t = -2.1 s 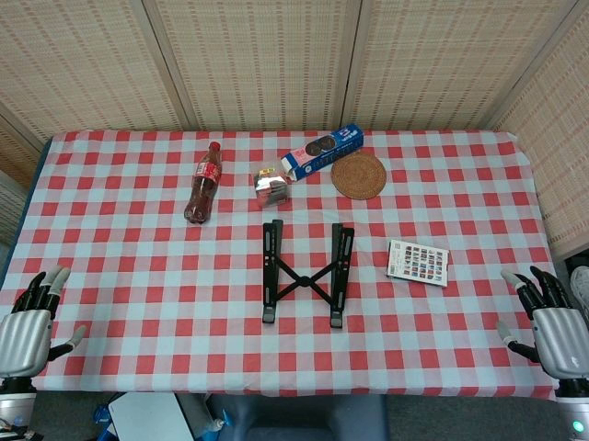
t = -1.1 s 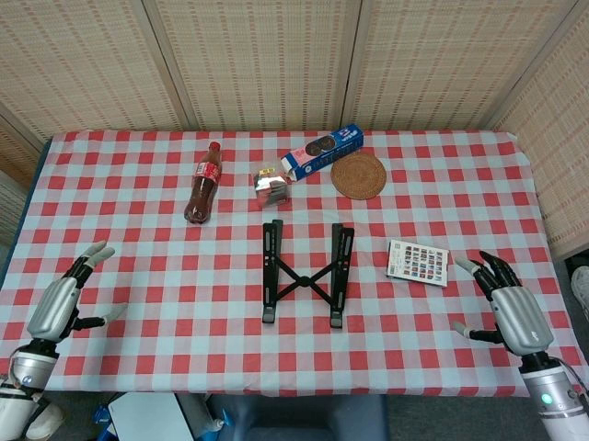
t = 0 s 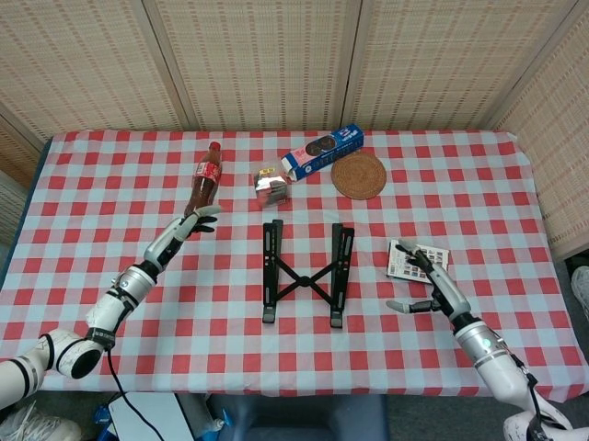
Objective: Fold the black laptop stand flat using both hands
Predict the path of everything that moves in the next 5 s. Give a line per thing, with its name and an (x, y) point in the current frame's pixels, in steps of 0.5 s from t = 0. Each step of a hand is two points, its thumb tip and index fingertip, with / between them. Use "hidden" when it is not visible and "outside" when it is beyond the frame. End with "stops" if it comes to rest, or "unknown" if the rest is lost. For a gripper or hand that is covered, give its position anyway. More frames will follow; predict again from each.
black folding laptop stand: (306, 275) (306, 275) (304, 275) (290, 286) (283, 294) (283, 296) stops
left robot hand: (195, 217)/(220, 209) (211, 206)/(244, 209) (239, 215)/(267, 222) (224, 233)/(257, 246) (194, 266)/(236, 279) (186, 288)/(231, 299) (183, 288)/(227, 297) (183, 286)/(226, 295) (184, 286)/(226, 293) (193, 307)/(225, 293) (209, 336)/(228, 299)
right robot hand: (387, 303)/(399, 242) (360, 289)/(370, 230) (337, 286)/(345, 225) (327, 315)/(323, 247) (334, 351)/(319, 276) (339, 360)/(324, 284) (329, 352)/(315, 280) (321, 358)/(306, 293) (326, 362)/(310, 298) (335, 354)/(320, 287) (345, 337)/(334, 266)

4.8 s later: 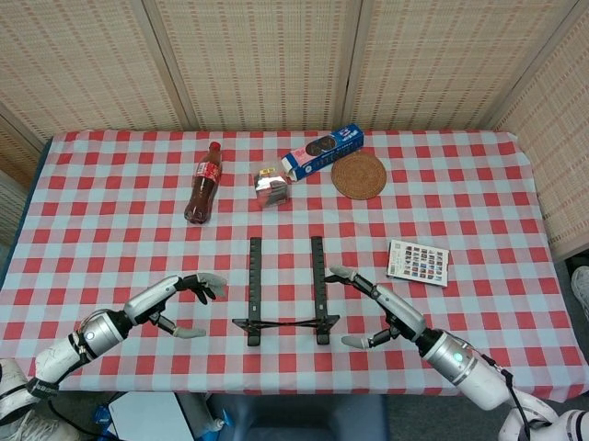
left robot hand: (204, 333)/(225, 295) (215, 341)/(231, 305) (232, 335)/(242, 312) (242, 332)/(247, 316) (245, 333)/(249, 319) (247, 332)/(252, 319) stops
right robot hand: (342, 340)/(330, 269) (349, 332)/(339, 260) (351, 333)/(341, 263) (352, 334)/(342, 265) (353, 335)/(343, 266) (354, 336)/(344, 267) (357, 340)/(344, 289) (350, 337)/(338, 308) (340, 333)/(333, 315) (336, 330)/(332, 316) (334, 329)/(328, 314)

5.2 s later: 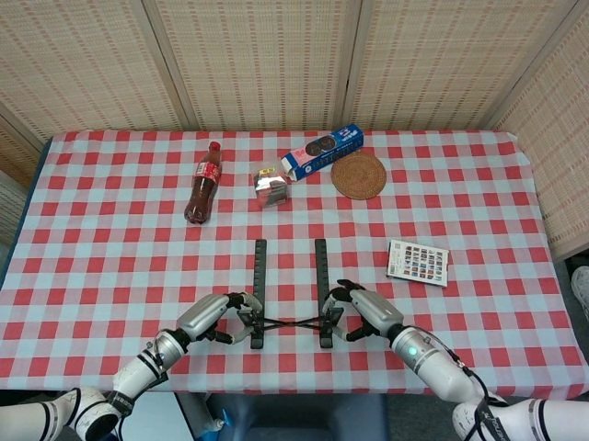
left robot hand: (251, 329)/(254, 318) (242, 326)/(255, 284) (219, 320)/(228, 273) (208, 307)/(219, 259) (221, 290)/(244, 246) (244, 282)/(272, 242) (249, 280)/(277, 241) (246, 279)/(274, 240) (246, 278)/(272, 240) (246, 281)/(272, 240) (247, 285)/(271, 242)
right robot hand: (333, 328)/(325, 312) (326, 326)/(313, 273) (320, 309)/(315, 252) (331, 288)/(329, 226) (345, 311)/(317, 257) (343, 320)/(307, 277) (340, 320)/(305, 281) (335, 319)/(302, 282) (331, 318)/(298, 282) (328, 317)/(294, 282) (324, 316)/(289, 281)

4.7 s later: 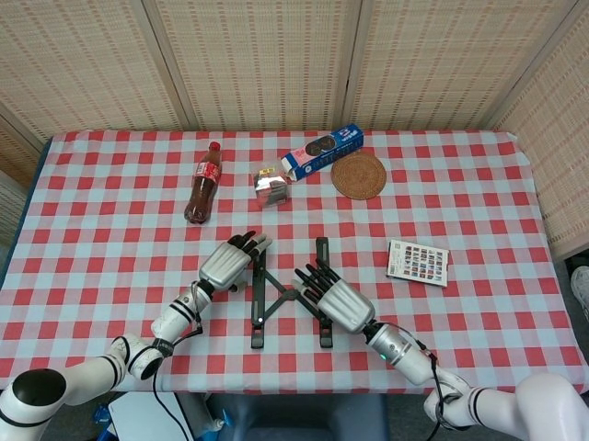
black folding laptop stand: (291, 293) (287, 292) (284, 292) (280, 294) (277, 297) stops
left robot hand: (247, 282)/(271, 241) (247, 287)/(271, 243) (251, 289)/(273, 245) (256, 292)/(278, 249) (240, 288)/(260, 241) (203, 277)/(216, 223) (188, 275)/(197, 220) (182, 275)/(190, 221) (181, 275)/(188, 221) (179, 274)/(187, 221) (164, 273)/(169, 219)
right robot hand: (327, 317)/(293, 282) (322, 315)/(286, 280) (316, 314)/(280, 280) (307, 313)/(270, 278) (301, 317)/(263, 284) (292, 321)/(259, 302) (288, 322)/(251, 308) (289, 321)/(247, 312) (289, 319)/(252, 312) (287, 315)/(255, 307) (295, 301)/(262, 278)

